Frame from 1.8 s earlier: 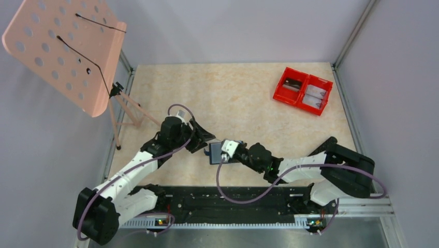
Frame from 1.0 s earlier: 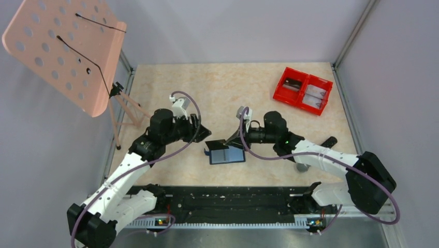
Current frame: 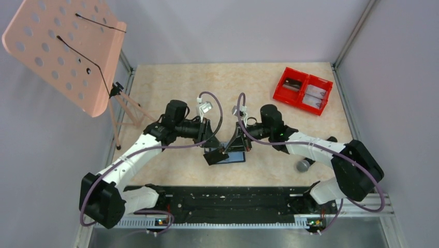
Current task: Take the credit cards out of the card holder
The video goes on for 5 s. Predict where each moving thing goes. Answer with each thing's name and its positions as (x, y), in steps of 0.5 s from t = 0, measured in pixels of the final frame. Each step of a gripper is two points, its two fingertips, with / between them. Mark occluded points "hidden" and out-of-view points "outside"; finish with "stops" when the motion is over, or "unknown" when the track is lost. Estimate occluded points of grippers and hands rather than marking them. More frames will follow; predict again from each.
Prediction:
black credit card: (216, 156) (217, 156) (216, 154) (220, 145) (225, 122) (228, 123) (227, 137) (226, 143) (224, 139) (220, 126) (220, 124)
robot's left gripper: (220, 145)/(222, 146) (222, 144)/(222, 144) (223, 145)/(223, 145) (223, 134)/(223, 134) (222, 112)/(222, 112) (227, 113)/(227, 113) (223, 129)/(226, 128) (222, 136)/(222, 136) (217, 133)/(217, 133) (212, 121)/(212, 121) (211, 121)/(211, 121)
robot's right gripper: (224, 150)/(224, 150) (225, 148)/(225, 148) (223, 146)/(223, 146) (228, 139)/(230, 137) (232, 128)/(233, 128) (228, 127)/(228, 127) (228, 142)/(228, 142) (228, 148)/(228, 147) (228, 136)/(227, 137) (228, 132)/(228, 133) (227, 129)/(227, 131)

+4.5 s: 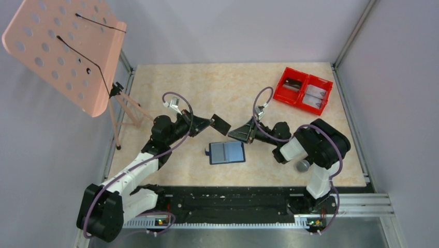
black credit card: (220, 125) (220, 124) (222, 121) (246, 98) (279, 86) (296, 81) stops
robot's left gripper: (212, 121)/(212, 121) (211, 121)/(211, 121) (210, 121)/(211, 120) (199, 124)/(209, 118) (186, 121)/(203, 120) (180, 122)/(198, 123) stops
robot's right gripper: (228, 132)/(228, 133) (227, 129)/(227, 131) (226, 125)/(226, 125) (252, 101)/(252, 101) (283, 85)/(283, 85) (302, 81)/(302, 81) (301, 79)/(301, 79) (299, 80)/(299, 80) (299, 79)/(299, 80) (300, 77)/(300, 78) (301, 75)/(302, 77)

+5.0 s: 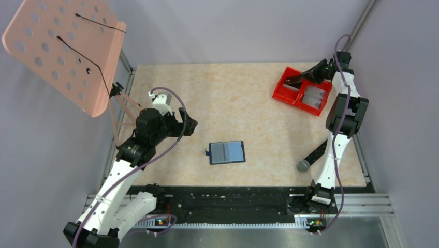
robot's left gripper: (178, 122)/(196, 122) (177, 122)/(196, 122) (180, 123)/(198, 123) (196, 147)/(209, 144) (203, 149)/(213, 147) (212, 149)/(212, 149) (205, 154)/(215, 152) (212, 150)/(212, 150) stops
robot's right gripper: (301, 75)/(302, 77) (304, 72)/(306, 74) (302, 72)/(304, 74) (247, 116)/(252, 117) (236, 133)/(241, 133) (225, 142)/(232, 142) (225, 142)/(232, 142) (223, 146)/(231, 146) (222, 151)/(230, 150) stops

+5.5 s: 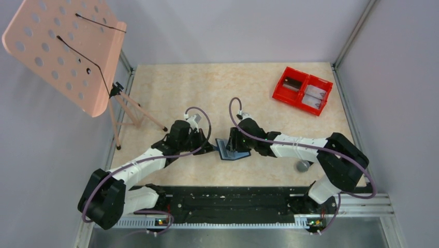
robot's right gripper: (227, 148)/(234, 148) (229, 146)/(237, 145) (233, 145)/(243, 144) (237, 138)/(245, 138) (233, 137)/(239, 136) (230, 142)/(236, 142) (227, 147)/(233, 147) (227, 146)/(233, 146) (229, 144)/(236, 144) (225, 146)/(232, 146) (220, 148)/(226, 148)

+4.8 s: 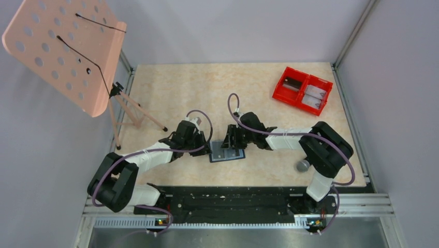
black credit card: (218, 150) (218, 150) (218, 150) (218, 150) (218, 150) (218, 150) (218, 150) (218, 150) (218, 150) (219, 149) (228, 149)
robot's right gripper: (221, 147)/(227, 148) (219, 144)/(224, 144) (230, 142)/(237, 142) (232, 145)/(238, 144) (231, 146)/(236, 145) (225, 146)/(230, 146) (216, 146)/(221, 146) (229, 147)/(237, 146) (228, 147)/(236, 146) (227, 147)/(233, 147) (220, 147)/(227, 146)

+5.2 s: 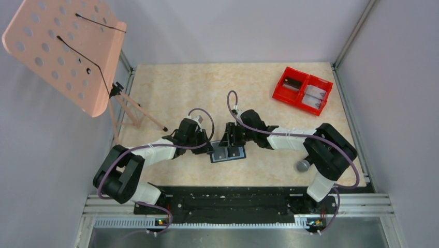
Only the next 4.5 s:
robot's left gripper: (211, 151)/(214, 150) (205, 144)/(208, 143) (215, 144)/(219, 142) (217, 148)/(222, 147) (220, 149)/(224, 147) (222, 149)/(226, 148) (223, 150)/(226, 149) (223, 151)/(223, 151) (220, 151)/(220, 151) (220, 152)/(222, 150)
robot's right gripper: (218, 146)/(224, 145) (217, 149)/(221, 149) (230, 142)/(234, 142) (233, 146)/(237, 146) (235, 147)/(236, 147) (235, 147)/(235, 147) (235, 147)/(235, 147) (235, 147)/(235, 147) (238, 147)/(238, 147) (237, 148)/(240, 148)

